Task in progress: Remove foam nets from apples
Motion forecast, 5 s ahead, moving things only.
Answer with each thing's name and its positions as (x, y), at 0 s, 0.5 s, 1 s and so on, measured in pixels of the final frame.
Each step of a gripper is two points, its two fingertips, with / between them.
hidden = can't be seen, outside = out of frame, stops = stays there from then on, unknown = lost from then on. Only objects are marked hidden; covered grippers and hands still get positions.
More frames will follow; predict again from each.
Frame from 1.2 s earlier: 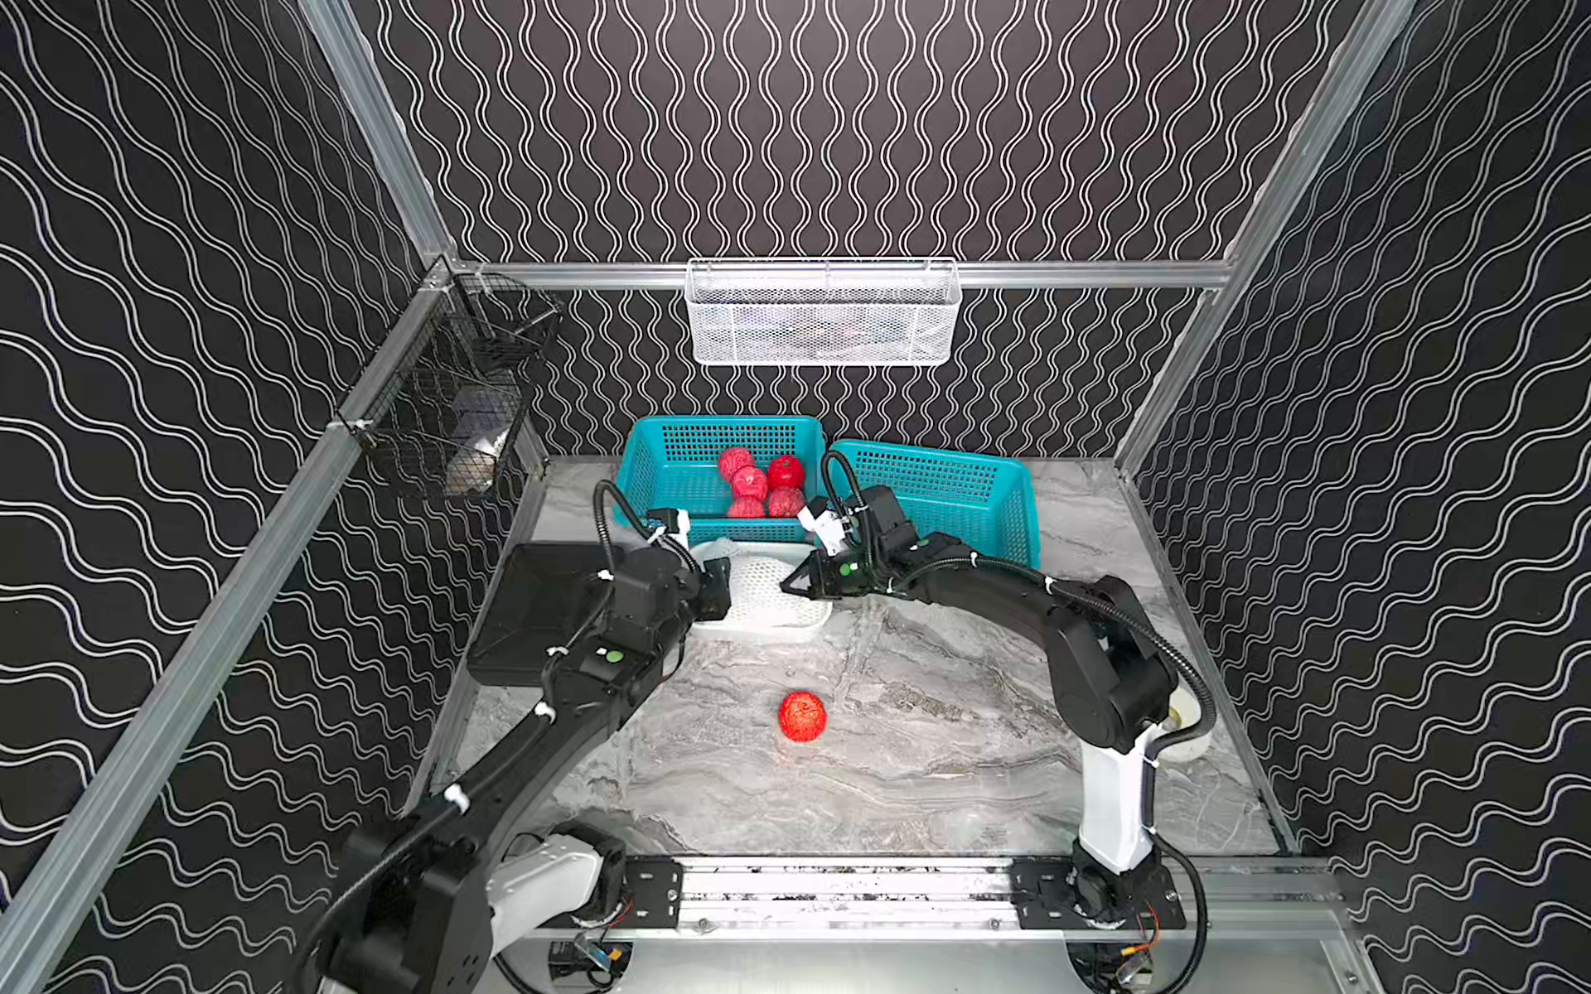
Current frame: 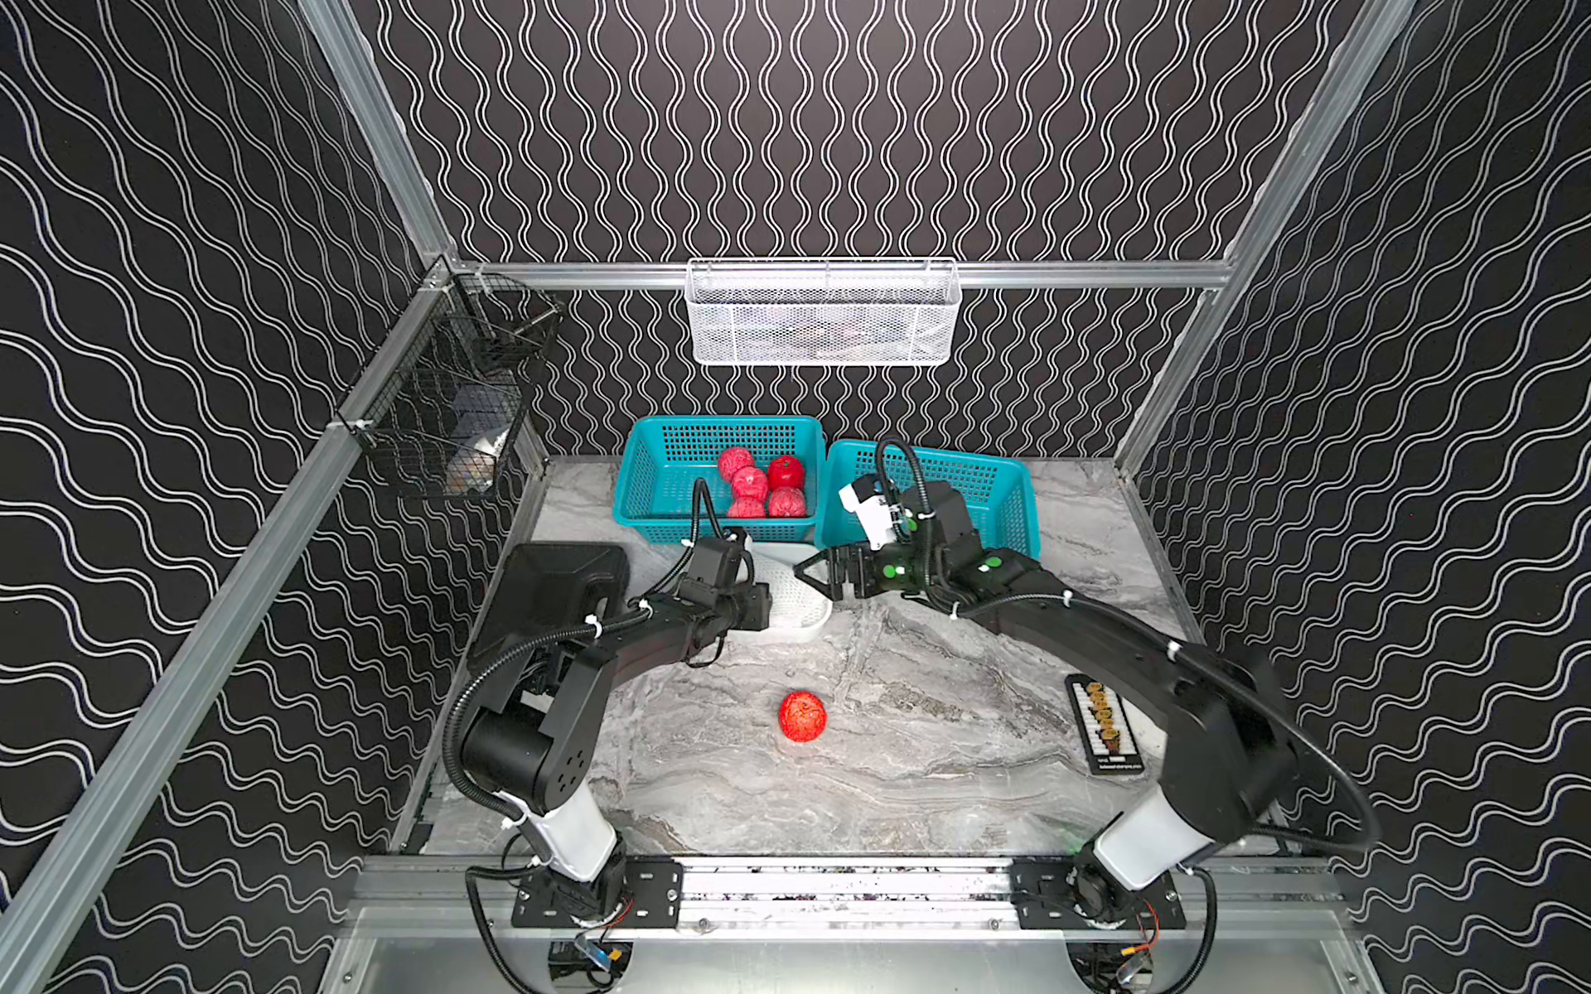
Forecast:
bare red apple: (800, 716) (800, 716) (800, 716) hidden hidden hidden hidden hidden (710, 491) (703, 481) (699, 473)
robot's left gripper: (741, 599)/(771, 601) (743, 599)/(774, 601) (725, 582)/(772, 584) (763, 633)/(822, 656) (775, 689)/(830, 722) (796, 650)/(827, 667) (720, 487)/(751, 489) (694, 476)/(726, 477) (679, 477)/(733, 479) (649, 574)/(718, 573) (604, 647)/(670, 648)
robot's right gripper: (796, 571)/(838, 561) (859, 632)/(905, 613) (870, 652)/(914, 627) (883, 644)/(930, 620) (880, 644)/(925, 619) (882, 641)/(928, 617) (887, 637)/(934, 615) (887, 636)/(934, 614) (894, 631)/(943, 612) (932, 619)/(992, 614) (1009, 602)/(1080, 616)

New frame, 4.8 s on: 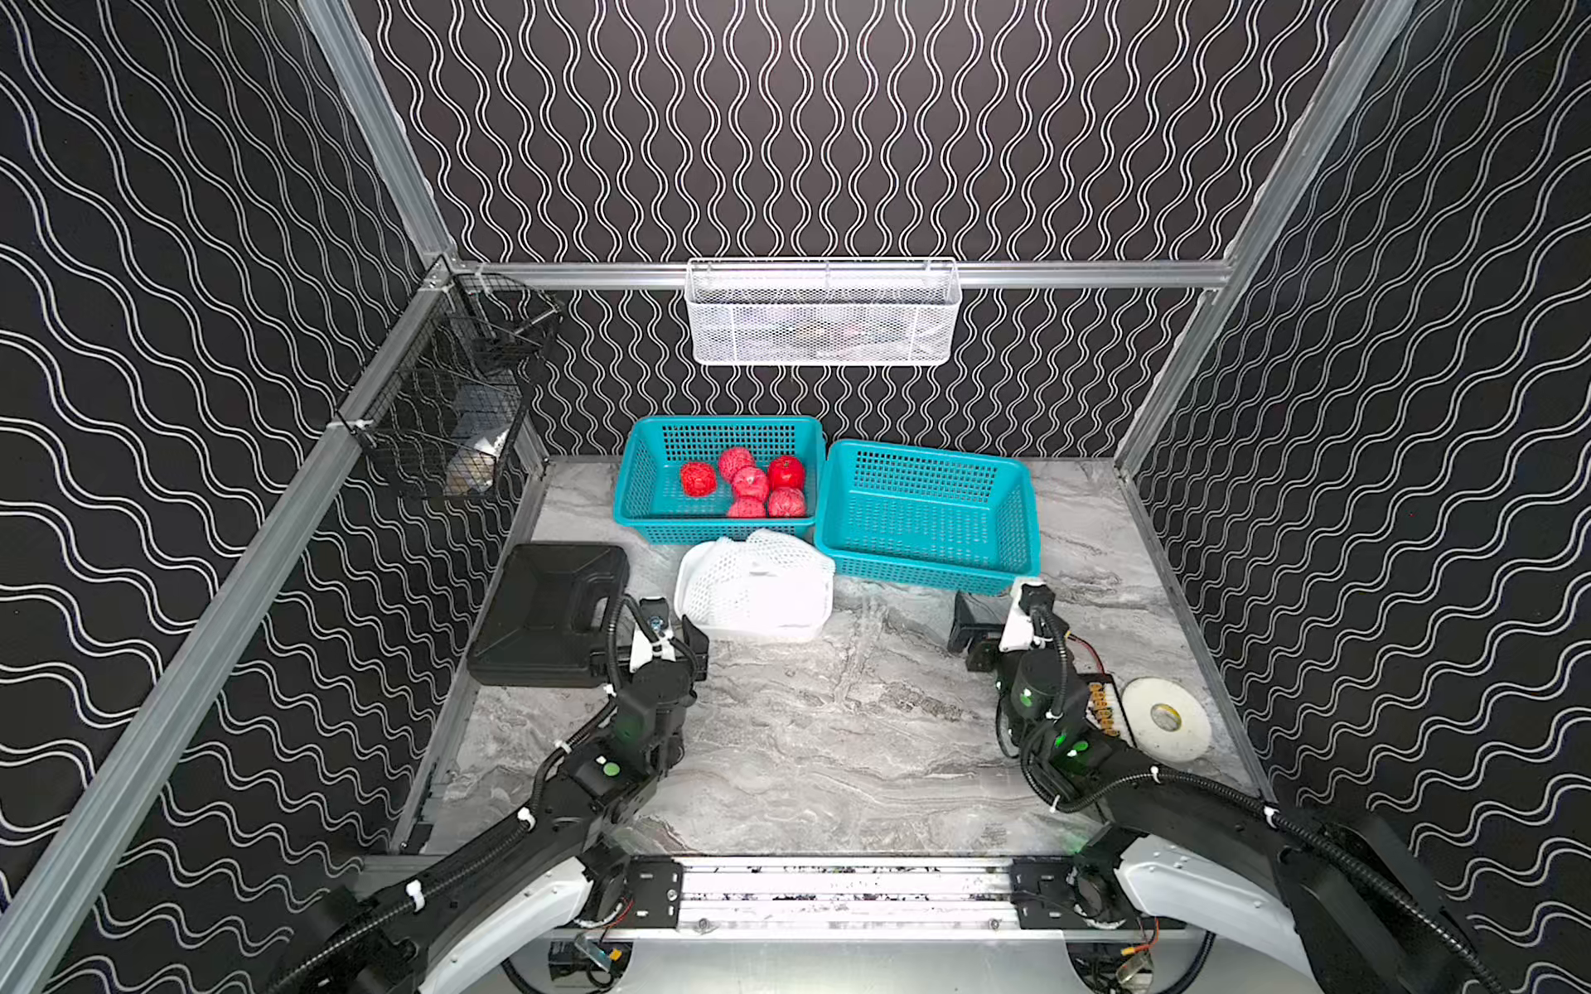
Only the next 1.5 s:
robot's left gripper: (612, 622)/(684, 619) (587, 639)/(653, 632) (607, 630)/(670, 627) (614, 591)/(676, 587)
robot's right gripper: (961, 596)/(1029, 599) (1028, 613)/(1097, 630) (1026, 592)/(1092, 604) (1038, 583)/(1099, 601)

